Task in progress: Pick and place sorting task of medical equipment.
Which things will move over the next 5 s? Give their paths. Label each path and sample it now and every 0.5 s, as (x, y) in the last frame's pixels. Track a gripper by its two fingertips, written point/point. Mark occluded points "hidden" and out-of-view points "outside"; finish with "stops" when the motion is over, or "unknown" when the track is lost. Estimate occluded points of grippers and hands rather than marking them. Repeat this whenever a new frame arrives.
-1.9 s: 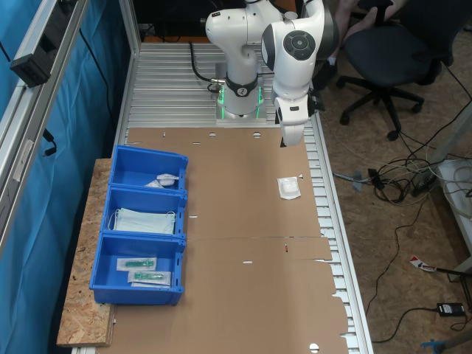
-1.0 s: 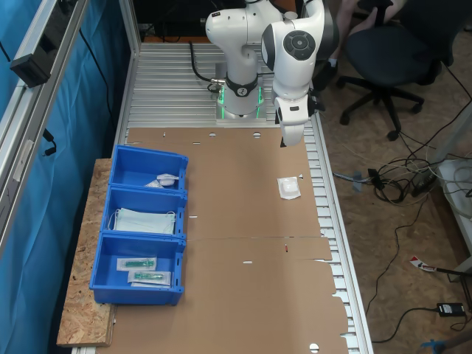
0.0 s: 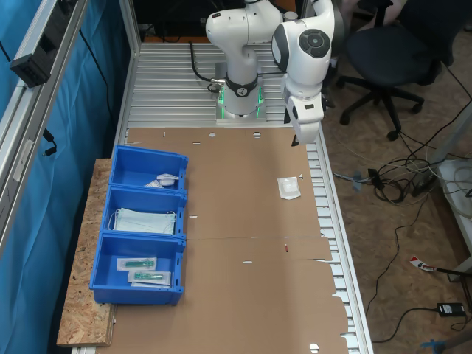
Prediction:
gripper: (294, 145)/(287, 123) (304, 156)/(295, 135) (307, 173)/(297, 153) (307, 182)/(297, 162) (306, 187)/(297, 167) (303, 190)/(294, 171) (300, 193)/(292, 174) (297, 196)/(289, 176) (293, 198)/(286, 179) stops

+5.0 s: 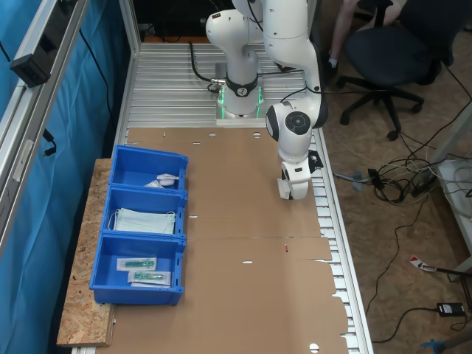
white square gauze packet: (289, 188) (289, 188) (289, 188) (289, 187) (290, 187) (292, 184) (272, 179) (237, 175) (202, 170) (179, 163) (167, 158)
gripper: (291, 199)/(285, 180) (291, 198)/(284, 179) (291, 198)/(284, 179) (289, 193)/(286, 184) (289, 190)/(288, 187) (292, 186)/(291, 184) (272, 183)/(271, 180) (226, 181)/(227, 178) (195, 171)/(197, 169) (175, 164)/(177, 162) (162, 158)/(165, 156)

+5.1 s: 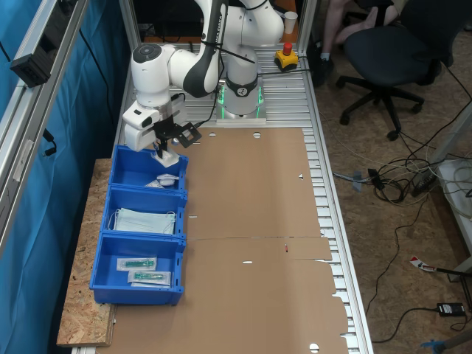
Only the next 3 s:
white square gauze packet: (165, 157) (164, 156) (165, 165) (167, 174) (168, 182) stops
gripper: (161, 157)/(164, 155) (160, 156)/(163, 154) (159, 156)/(163, 154) (151, 162)/(170, 150) (173, 171)/(189, 156) (225, 168)/(232, 150) (252, 144)/(254, 124)

